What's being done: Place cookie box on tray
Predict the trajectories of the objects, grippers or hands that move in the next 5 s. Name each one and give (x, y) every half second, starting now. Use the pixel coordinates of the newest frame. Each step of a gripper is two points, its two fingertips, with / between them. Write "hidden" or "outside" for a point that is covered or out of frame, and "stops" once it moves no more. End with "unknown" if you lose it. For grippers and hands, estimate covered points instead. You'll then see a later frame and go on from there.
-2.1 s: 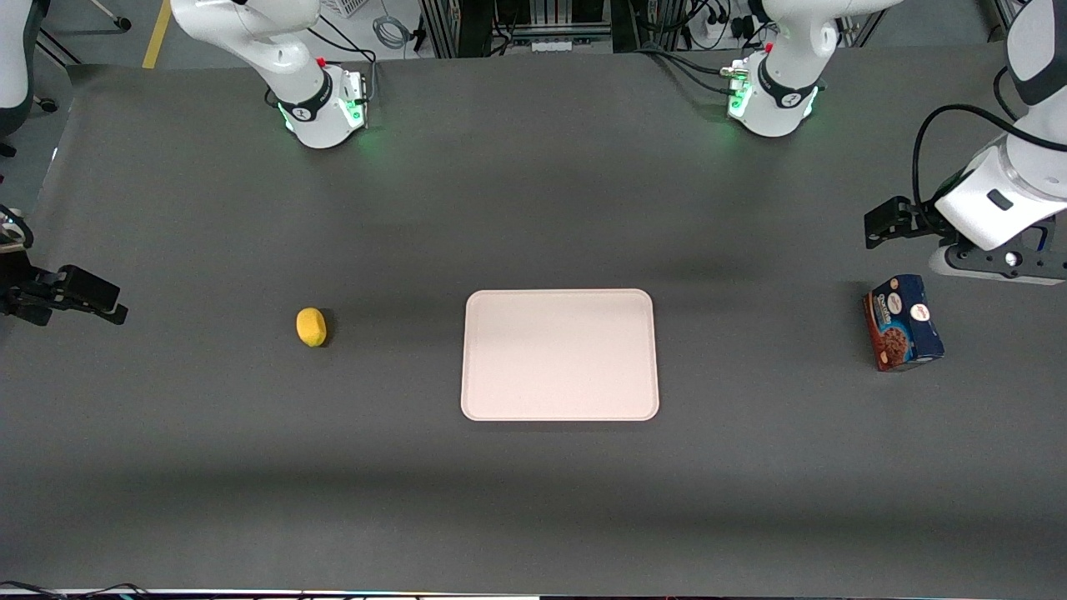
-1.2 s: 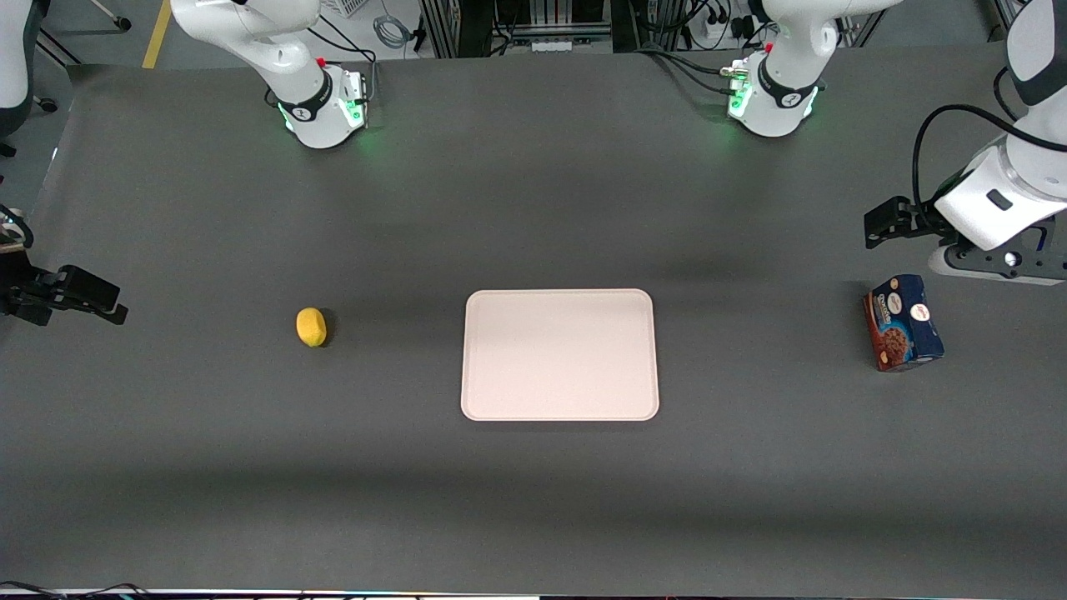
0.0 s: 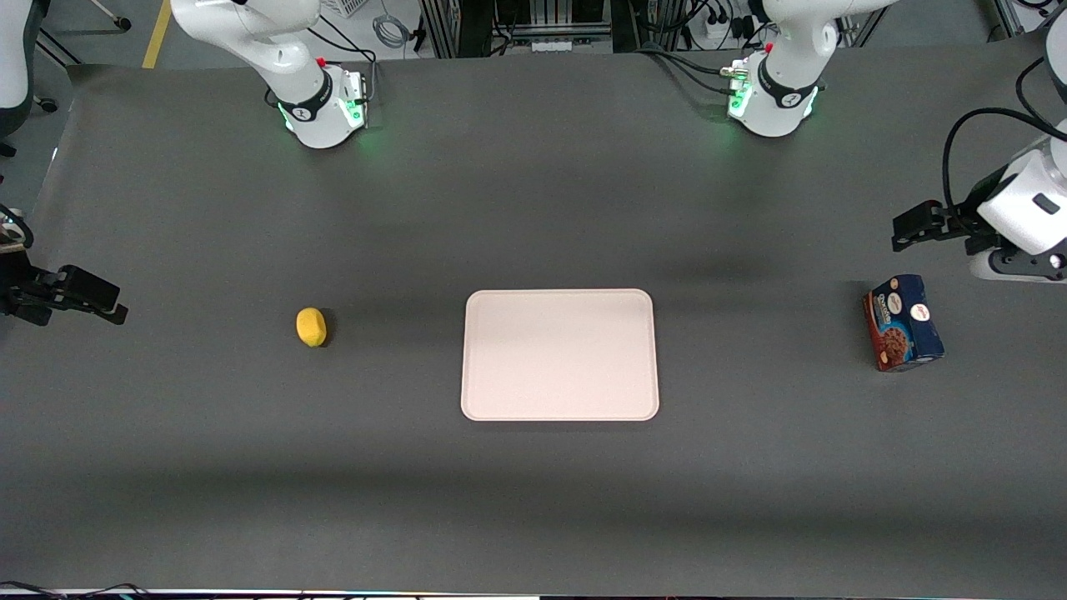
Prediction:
blue cookie box: (902, 323) (902, 323) (902, 323) (902, 323) (902, 323) (902, 323) (903, 324) (909, 327) (949, 312) (1030, 267) (870, 265)
right gripper: (895, 247)/(897, 223) (921, 271)/(926, 250) (905, 289)/(917, 270) (892, 300)/(911, 284) (889, 311)/(915, 299) (889, 317)/(917, 307) (891, 318)/(916, 310) (901, 318)/(919, 313) (944, 301)/(962, 296) (1034, 255)/(1050, 250) (865, 258)/(884, 253)

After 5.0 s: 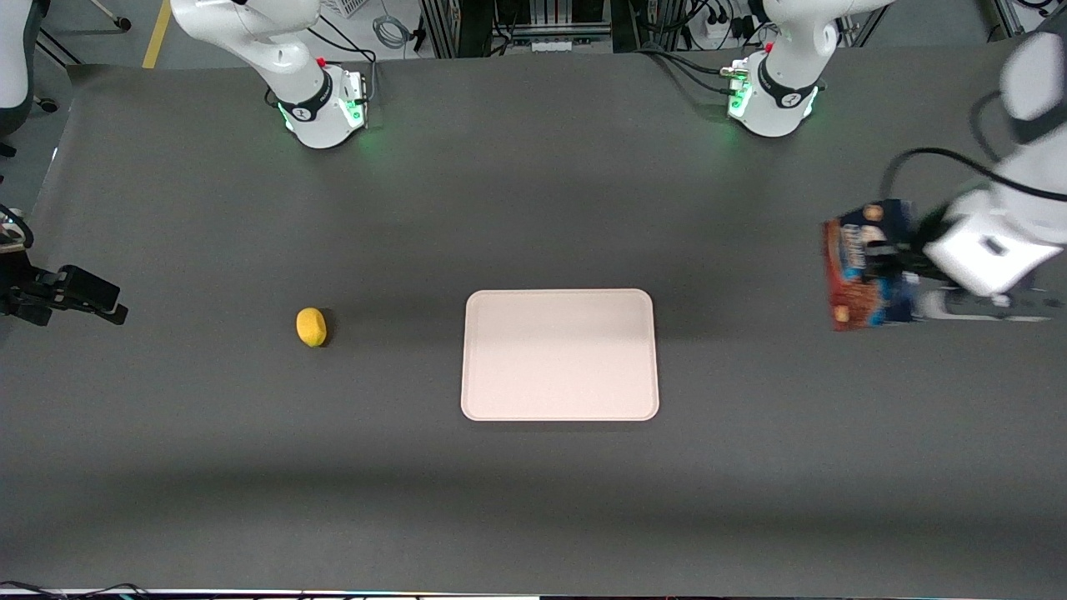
blue cookie box: (870, 265) (690, 248) (627, 283) (622, 315) (621, 331) stops
right gripper: (865, 258)/(884, 253) (680, 238)/(702, 237) (615, 275)/(640, 275) (609, 308)/(635, 308) (608, 324)/(635, 324) (603, 331)/(640, 331) (594, 329)/(652, 329) (607, 301)/(678, 300) (720, 219)/(783, 213) (869, 223)/(870, 197) (848, 241)/(847, 215)

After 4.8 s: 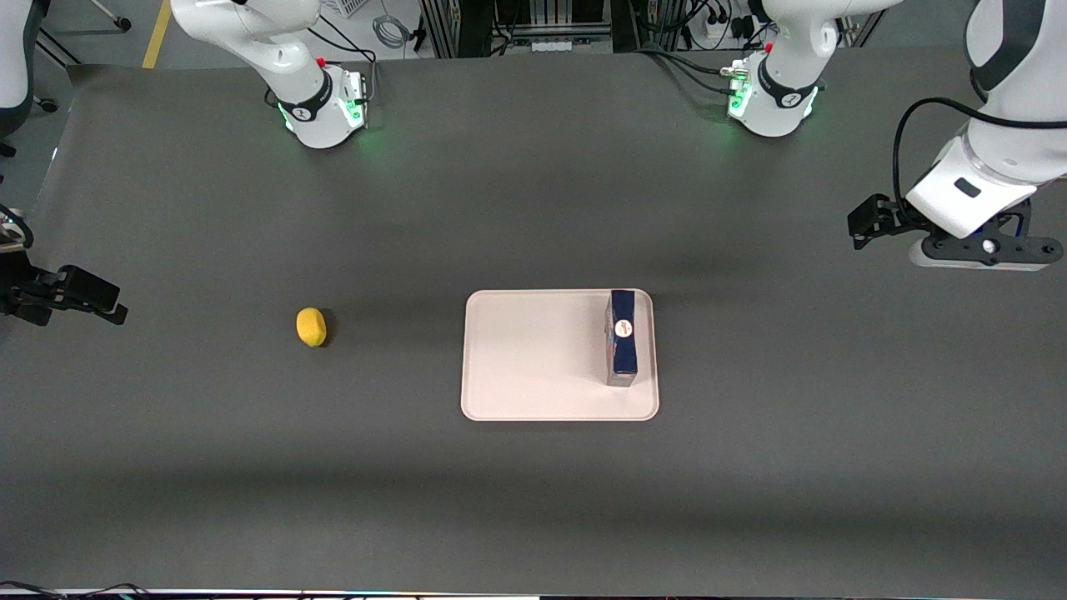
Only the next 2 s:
right gripper: (855, 243)/(855, 218) (837, 237)/(835, 210) (817, 233)/(817, 208) (813, 242)/(813, 217) (810, 247)/(810, 222)

